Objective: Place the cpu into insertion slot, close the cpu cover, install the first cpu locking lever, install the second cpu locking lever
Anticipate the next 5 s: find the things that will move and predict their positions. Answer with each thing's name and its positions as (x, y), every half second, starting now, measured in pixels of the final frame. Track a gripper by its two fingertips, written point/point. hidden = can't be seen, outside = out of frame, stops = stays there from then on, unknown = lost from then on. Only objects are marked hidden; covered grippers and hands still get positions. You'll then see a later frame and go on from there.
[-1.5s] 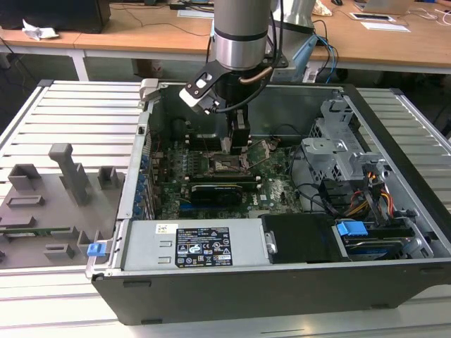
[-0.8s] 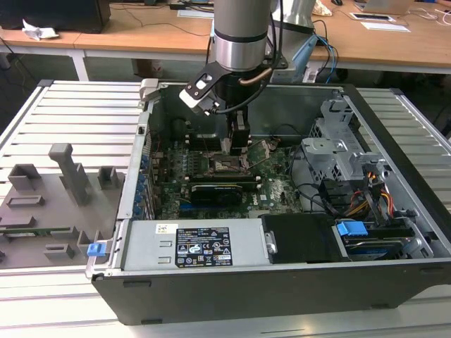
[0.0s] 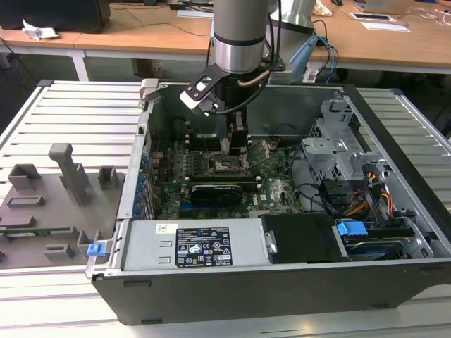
silver CPU chip: (231, 148) (231, 149) (231, 151) (230, 152) (229, 154) (228, 155) (228, 157) (227, 158) stops
gripper: (234, 156)/(232, 141) (234, 159)/(232, 144) (234, 161)/(231, 147) (233, 162)/(231, 148) (232, 163)/(230, 149) (230, 164)/(228, 150) (229, 166)/(228, 152) (229, 167)/(227, 153) stops

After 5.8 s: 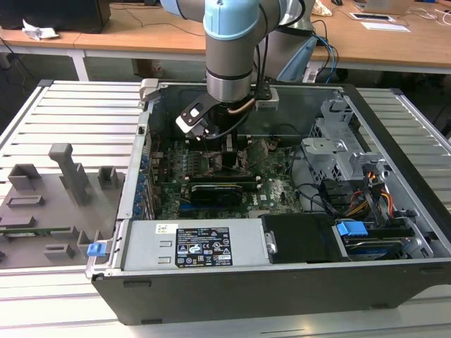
gripper: (227, 172)/(226, 158) (227, 173)/(226, 156) (227, 173)/(226, 156) (227, 172)/(226, 155) (227, 172)/(226, 155) (227, 168)/(226, 152) (227, 164)/(227, 156) (227, 160)/(227, 160) stops

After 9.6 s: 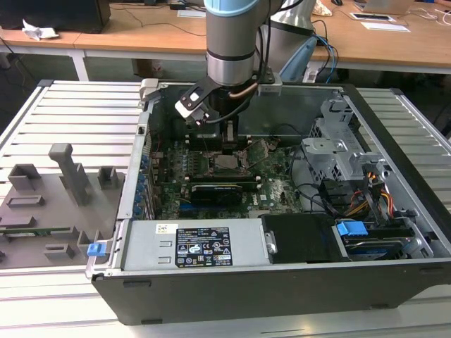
gripper: (228, 155)/(228, 155) (228, 155)/(228, 155) (228, 155)/(228, 155) (228, 155)/(228, 154) (228, 154)/(228, 154) (228, 153)/(228, 153) (228, 150)/(228, 150) (229, 147)/(229, 147) (237, 146)/(237, 146) (243, 143)/(242, 143) (244, 142)/(244, 142)

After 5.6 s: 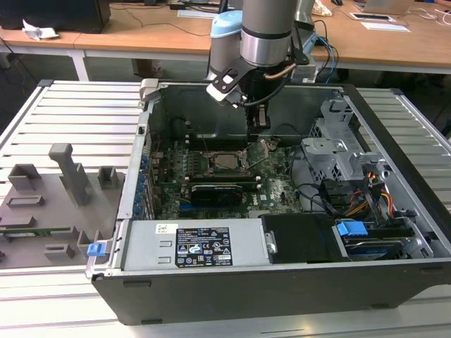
metal CPU cover frame: (256, 154) (256, 154) (256, 154) (256, 154) (256, 154) (256, 154) (256, 154) (256, 154) (254, 154) (249, 152) (243, 151)
gripper: (252, 143)/(252, 143) (259, 144)/(259, 144) (264, 144)/(264, 144) (271, 145)/(271, 145) (274, 146)/(274, 146) (275, 147)/(275, 146) (276, 148)/(276, 148) (275, 150)/(275, 150) (272, 150)/(272, 150) (267, 150)/(267, 150) (260, 150)/(260, 150)

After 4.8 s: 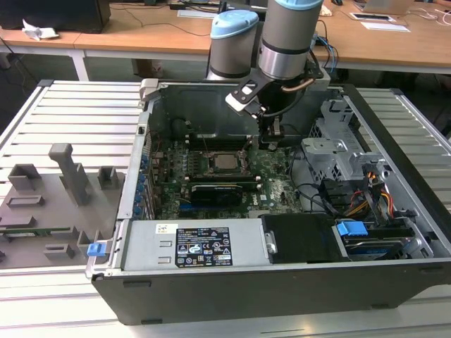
metal CPU cover frame: (245, 151) (241, 152) (236, 153) (231, 158) (228, 160) stops
gripper: (263, 150)/(263, 150) (254, 150)/(254, 150) (248, 151)/(247, 151) (243, 152)/(243, 152) (239, 153)/(239, 153) (236, 153)/(236, 153) (232, 153)/(232, 153) (231, 153)/(231, 153) (230, 153)/(230, 153) (230, 150)/(230, 149) (231, 141)/(231, 140)

